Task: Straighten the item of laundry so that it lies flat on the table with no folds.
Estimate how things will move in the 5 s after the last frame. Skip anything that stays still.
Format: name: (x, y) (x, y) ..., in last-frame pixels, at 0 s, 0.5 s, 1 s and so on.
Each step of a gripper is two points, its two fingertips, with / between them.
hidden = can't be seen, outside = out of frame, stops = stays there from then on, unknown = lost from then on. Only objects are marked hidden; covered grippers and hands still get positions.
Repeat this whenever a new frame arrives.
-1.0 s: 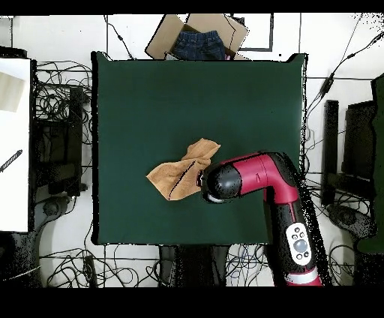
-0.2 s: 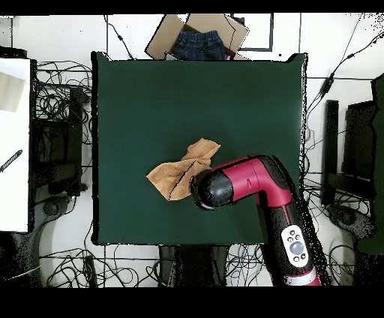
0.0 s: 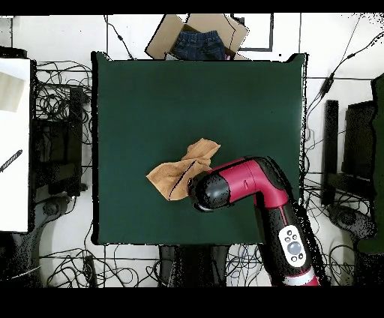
gripper: (197, 186)/(209, 186) (189, 189)/(200, 188) (181, 189)/(192, 189) (181, 187)/(192, 187) (181, 186)/(192, 186) (177, 180)/(188, 180) (176, 178)/(187, 178) stops

